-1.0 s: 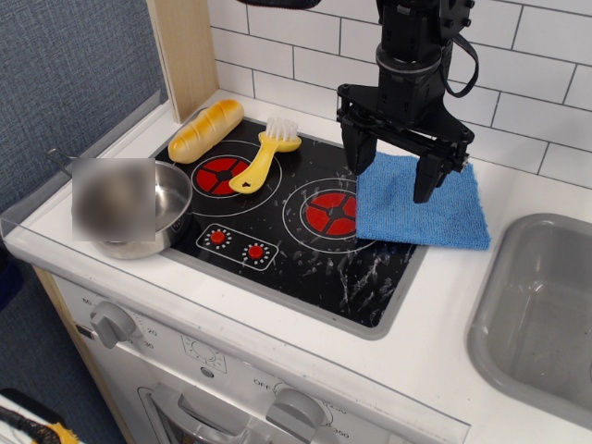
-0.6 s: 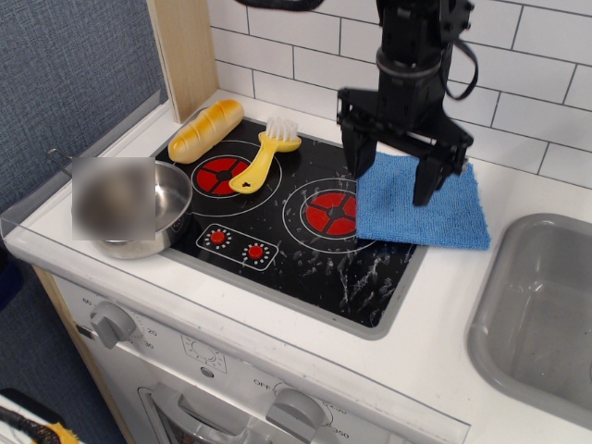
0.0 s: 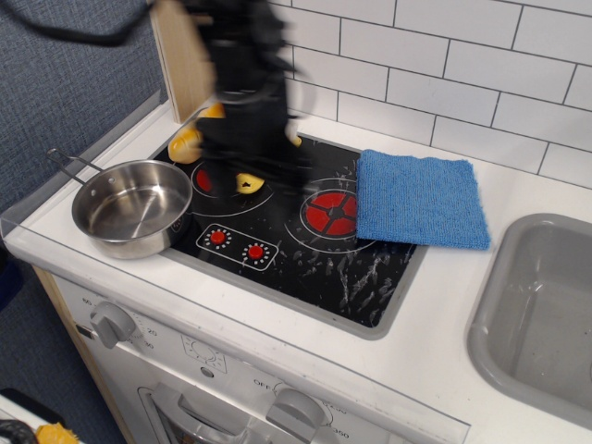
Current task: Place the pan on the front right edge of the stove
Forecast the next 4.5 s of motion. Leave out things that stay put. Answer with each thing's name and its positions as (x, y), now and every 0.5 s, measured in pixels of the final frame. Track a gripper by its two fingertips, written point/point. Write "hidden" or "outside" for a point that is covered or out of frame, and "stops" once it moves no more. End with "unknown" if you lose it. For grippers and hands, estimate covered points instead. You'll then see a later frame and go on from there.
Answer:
small steel pan: (131, 207) (131, 207) (131, 209) (123, 215) (201, 217) (290, 224) (336, 262) (359, 279) stops
black robot gripper: (221, 197)/(286, 218) (150, 220)/(202, 240) (157, 229)/(197, 253) (159, 232)/(180, 247) (245, 235)/(260, 247) (339, 247)/(355, 259) (383, 293)/(400, 305) (396, 307)/(429, 324) (361, 239)/(443, 269) (343, 225)/(419, 259)

